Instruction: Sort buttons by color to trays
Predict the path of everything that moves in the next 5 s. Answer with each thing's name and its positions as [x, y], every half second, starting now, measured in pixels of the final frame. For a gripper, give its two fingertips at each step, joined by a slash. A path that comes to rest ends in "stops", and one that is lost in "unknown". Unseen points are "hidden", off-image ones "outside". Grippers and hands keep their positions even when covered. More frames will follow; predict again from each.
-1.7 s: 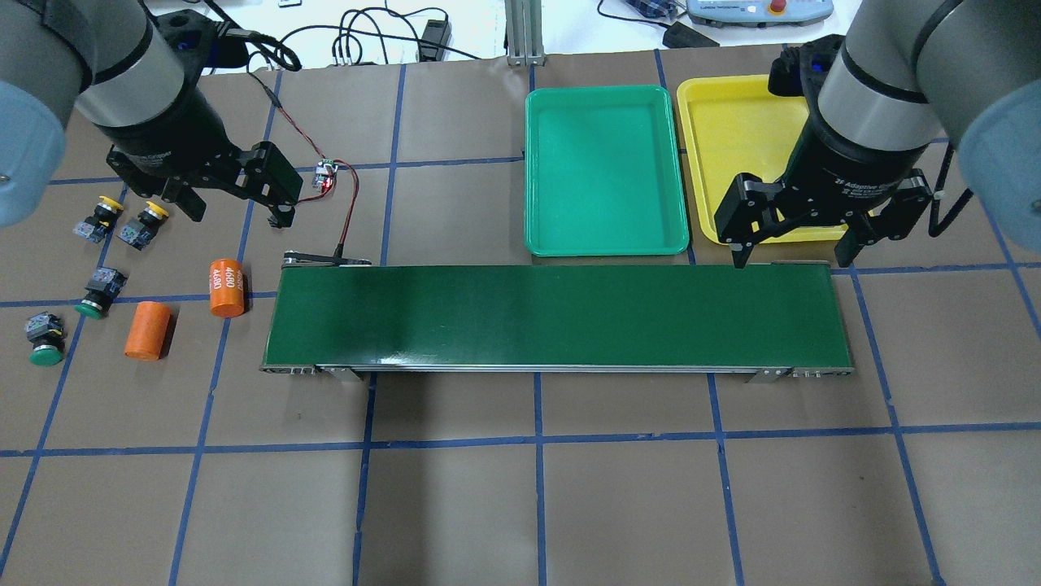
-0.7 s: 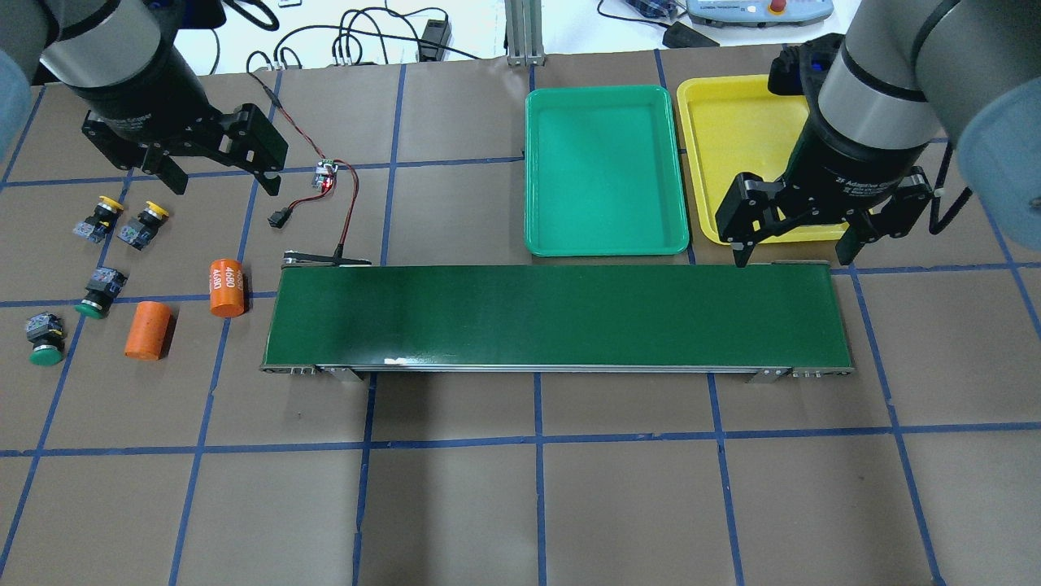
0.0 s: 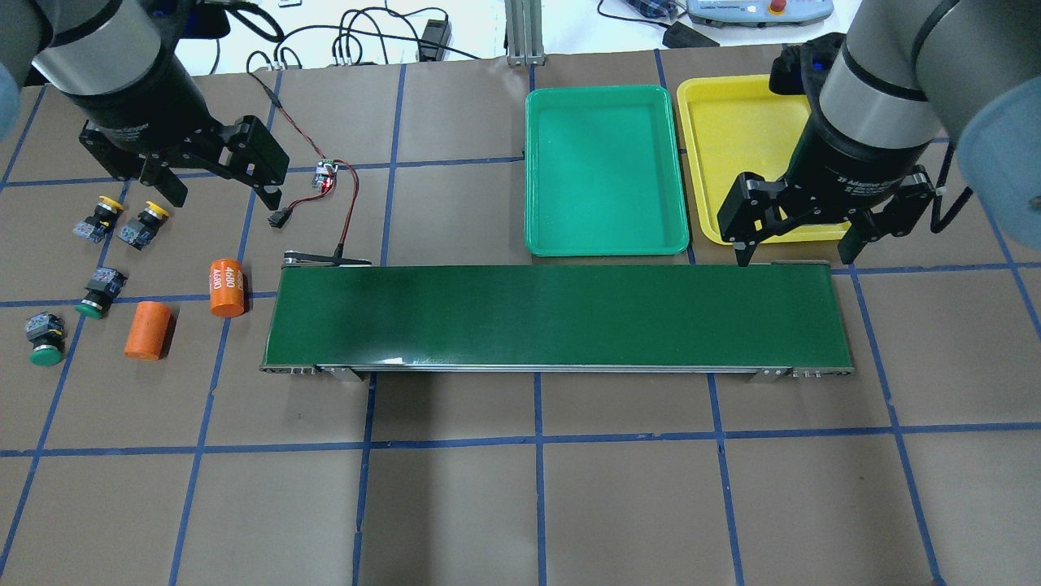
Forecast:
green push button: [45, 337] [45, 337] [45, 337] [45, 337] [45, 337] [45, 339] [45, 340] [43, 340] [35, 339] [44, 316] [97, 283]
robot's left gripper: [182, 203]/[267, 206] [91, 239]/[162, 236] [21, 241]/[80, 246] outside/[39, 277] [15, 313]/[68, 309] [13, 327]/[67, 323] [1, 330]/[57, 325] [3, 350]/[56, 343] [22, 351]/[56, 347] [23, 338]/[42, 336] [107, 286]/[127, 288]

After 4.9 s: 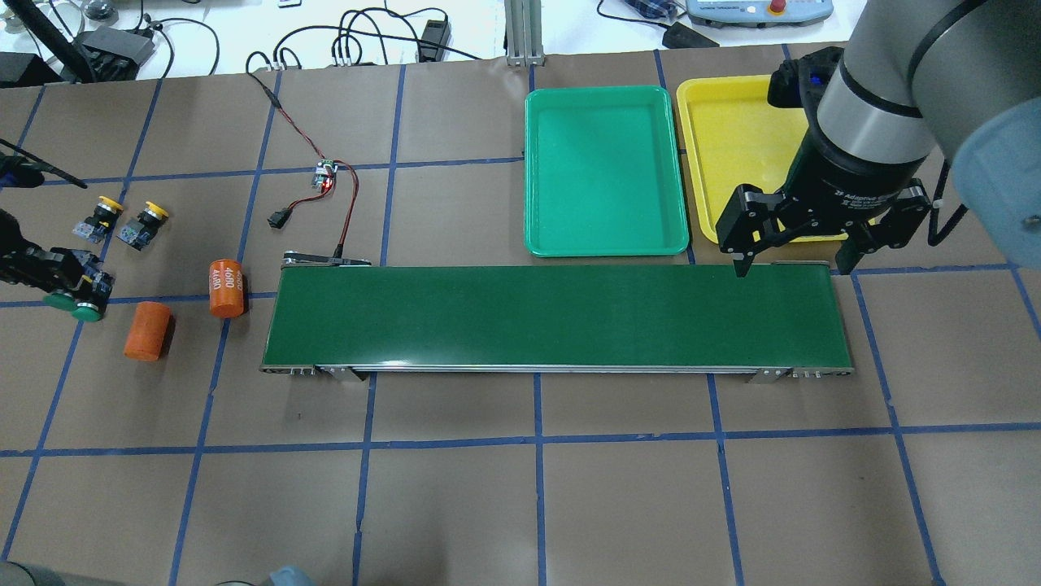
green push button: [70, 282] [166, 286] [263, 291] [324, 299] [336, 298] [348, 298] [361, 298] [373, 298] [387, 298] [399, 298] [412, 298]
orange cylinder with white numbers: [226, 288] [226, 288] [226, 288] [226, 288] [226, 288] [226, 288] [225, 289] [223, 290] [217, 282] [232, 288] [271, 311]
robot's left gripper: [67, 295]/[87, 296] [215, 283]/[236, 284] [289, 290]/[309, 289] [299, 301]/[323, 300] [209, 264]/[265, 256] [192, 242]/[245, 233] [199, 271]/[250, 255] [201, 300]/[244, 282] [201, 286]/[229, 279] [218, 287]/[239, 300] [274, 304]/[280, 331]

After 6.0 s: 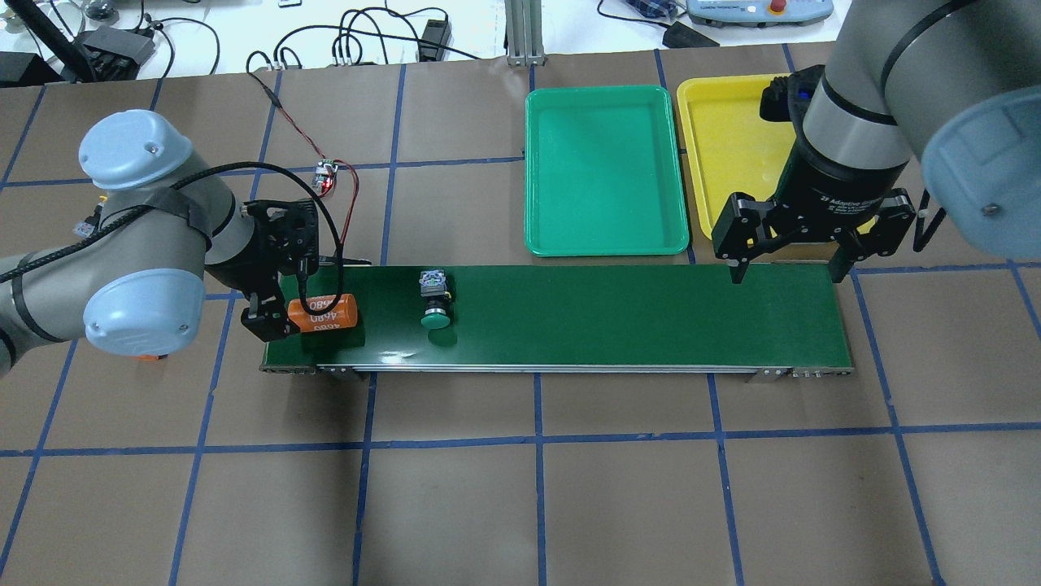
green push button: [434, 298] [446, 298] [458, 298] [469, 298] [482, 298] [494, 298] [505, 298] [516, 298] [528, 298] [540, 298] [551, 298]
orange cylinder with white numbers: [322, 313] [334, 302] [345, 298] [357, 299] [369, 300] [381, 301] [392, 301] [404, 301] [416, 301] [426, 303] [438, 303]
yellow push button: hidden [143, 225] [143, 225] [143, 225] [149, 223] [156, 221] [196, 232] [276, 272] [323, 300] [342, 310] [355, 311]
robot's left gripper: [290, 279]/[291, 327] [166, 194]/[193, 242] [104, 185]/[145, 213] [106, 212]/[149, 226] [117, 231]/[159, 240] [134, 239]/[154, 242] [186, 253]/[209, 252] [268, 294]/[294, 291] [314, 321]/[341, 316] [288, 310]/[342, 302] [131, 261]/[194, 252]
robot's right gripper: [738, 275]/[829, 275] [739, 277]/[829, 276] [735, 284]/[824, 284] [728, 279]/[813, 279] [717, 247]/[799, 246] [702, 222]/[780, 222] [686, 232]/[761, 233] [685, 237]/[760, 238] [673, 249]/[747, 249] [641, 265]/[712, 264] [620, 265]/[691, 264]

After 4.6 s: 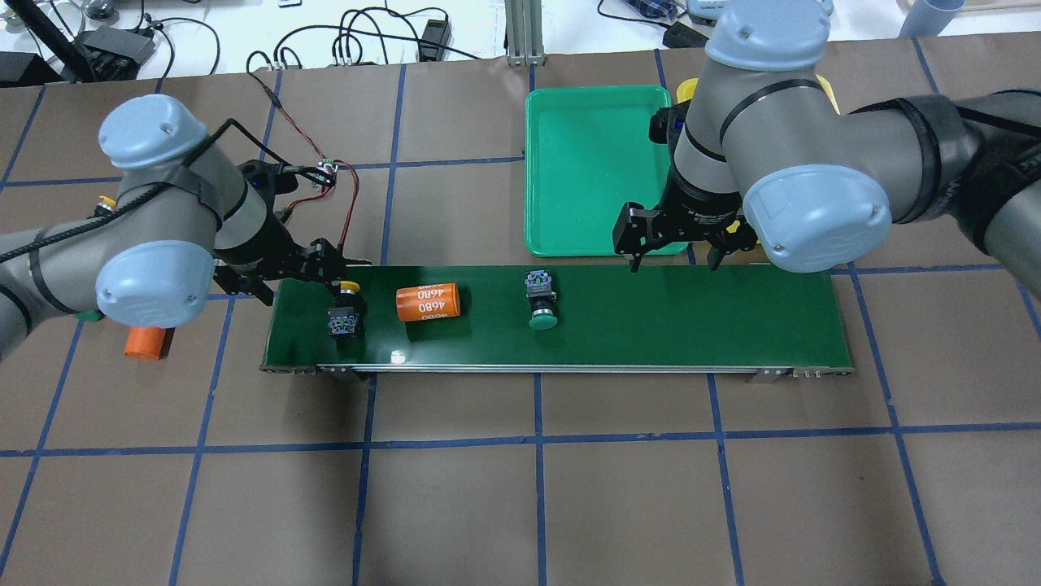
green push button: [542, 298] [553, 298] [564, 298] [575, 298] [588, 299] [592, 301] [598, 258] [633, 199] [654, 203] [646, 207] [646, 207]
green push button: [91, 295] [91, 295] [91, 295] [91, 295] [91, 295] [91, 291] [97, 275] [170, 266] [255, 277] [301, 293] [315, 306]
orange cylinder with white numbers: [428, 303] [439, 303] [450, 303] [461, 303] [474, 305] [486, 311] [500, 307] [512, 309] [525, 308] [537, 308] [550, 308]
yellow push button: [345, 311] [356, 311] [367, 311] [378, 311] [390, 311] [402, 311] [415, 311] [427, 311] [440, 311] [452, 311] [464, 311]
robot's left gripper: [271, 300]/[329, 292] [104, 257]/[168, 248] [40, 264]/[101, 253] [61, 281]/[116, 268] [62, 300]/[112, 287] [78, 295]/[105, 288] [76, 278]/[101, 268] [157, 273]/[184, 257] [264, 291]/[287, 271] [287, 300]/[314, 286] [299, 309]/[326, 302]
robot's right gripper: [637, 265]/[708, 264] [614, 268]/[685, 267] [589, 287]/[660, 287] [569, 288]/[634, 290] [558, 282]/[619, 286] [579, 294]/[608, 296] [579, 249]/[606, 251] [624, 190]/[649, 190] [644, 197]/[668, 198] [625, 190]/[670, 193] [627, 169]/[685, 173]

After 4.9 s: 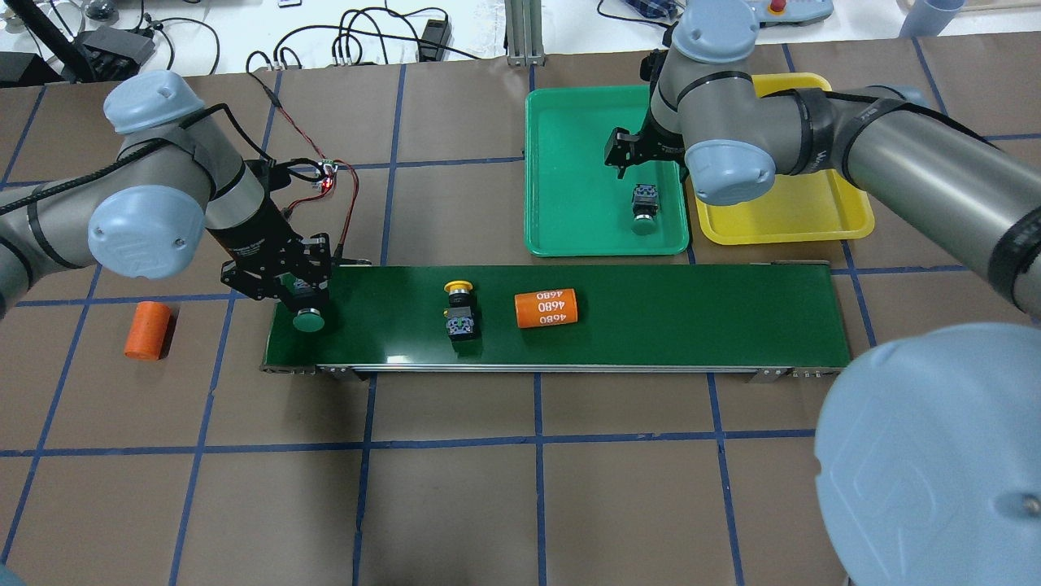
green push button: [309, 304] [330, 309] [342, 309] [354, 309] [366, 309] [377, 309] [389, 309] [402, 309] [412, 309] [424, 309] [436, 309]
orange cylinder with white numbers: [547, 308] [560, 308] [572, 308] [585, 308] [597, 308] [610, 308] [622, 308] [635, 308] [647, 308] [658, 308] [670, 308]
plain orange cylinder: [148, 330] [148, 330] [148, 330] [148, 330] [149, 331] [153, 332] [152, 313] [216, 290] [281, 304] [331, 309] [358, 313]
yellow push button: [460, 311] [473, 311] [485, 311] [497, 311] [509, 311] [522, 311] [534, 311] [546, 311] [557, 311] [569, 311] [581, 312]
robot's left gripper: [296, 307]/[323, 299] [292, 298]/[333, 288] [175, 260]/[235, 248] [97, 284]/[152, 271] [114, 307]/[163, 297] [137, 328]/[170, 322] [135, 310]/[161, 308] [219, 268]/[238, 284] [285, 298]/[292, 325] [326, 298]/[331, 327] [309, 263]/[320, 319]
robot's right gripper: [624, 172]/[681, 176] [640, 162]/[703, 165] [659, 161]/[729, 163] [672, 177]/[746, 179] [668, 184]/[743, 186] [627, 207]/[698, 204] [616, 213]/[686, 208] [615, 214]/[685, 209] [604, 230]/[672, 227] [567, 255]/[632, 251] [557, 286]/[620, 282]

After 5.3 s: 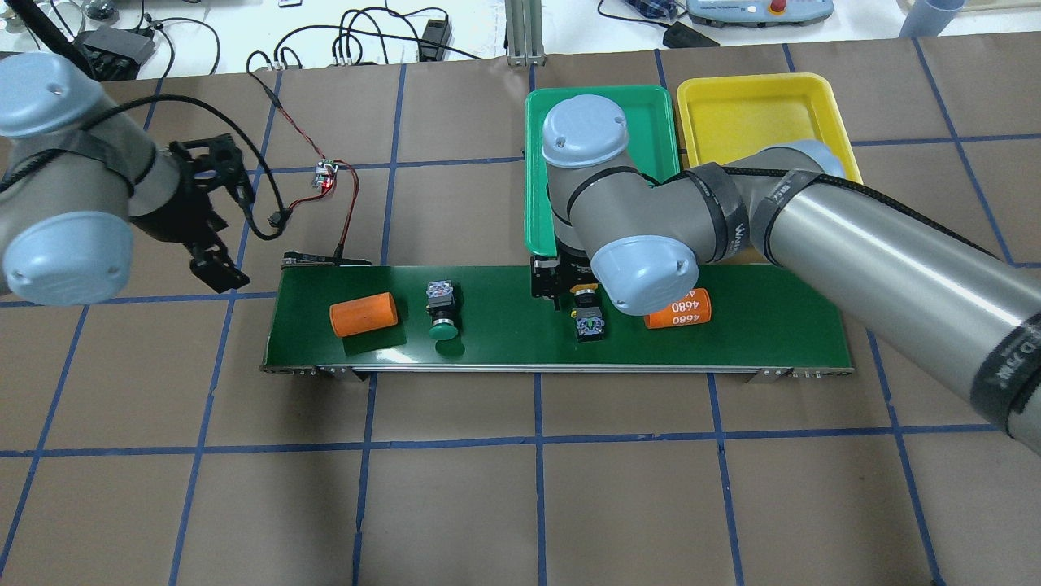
green push button: [442, 309] [454, 309] [466, 309] [478, 309] [489, 309] [499, 309] [510, 309] [521, 309] [531, 309] [543, 309] [551, 309]
orange cylinder with white numbers: [677, 308] [688, 308] [701, 308] [713, 308] [725, 308] [737, 308] [749, 307] [760, 307] [772, 306] [784, 306] [792, 306]
plain orange cylinder: [363, 314] [374, 312] [386, 311] [397, 311] [408, 311] [420, 311] [431, 311] [441, 311] [452, 311] [463, 311] [472, 311]
yellow push button: [587, 313] [595, 302] [620, 266] [706, 196] [794, 167] [818, 183] [821, 195] stops
yellow push button: hidden hidden [99, 219] [99, 221] [102, 218] [139, 228] [202, 252] [265, 281] [329, 309] [343, 311] [351, 311]
robot's left gripper: [222, 232]/[243, 283] [84, 188]/[128, 219] [47, 193]/[97, 206] [69, 225]/[114, 233] [85, 235]/[109, 240] [115, 241]/[136, 243] [206, 282]/[229, 281] [273, 316]/[298, 312] [313, 326]/[342, 321] [281, 257]/[346, 250] [241, 185]/[320, 175]
robot's right gripper: [562, 303]/[624, 298] [582, 312]/[614, 310] [596, 271]/[623, 270] [688, 180]/[716, 179] [783, 163]/[810, 160] [808, 173]/[839, 171] [797, 165]/[856, 161] [788, 154]/[854, 146] [784, 175]/[860, 163] [725, 198]/[800, 188] [700, 207]/[775, 198]

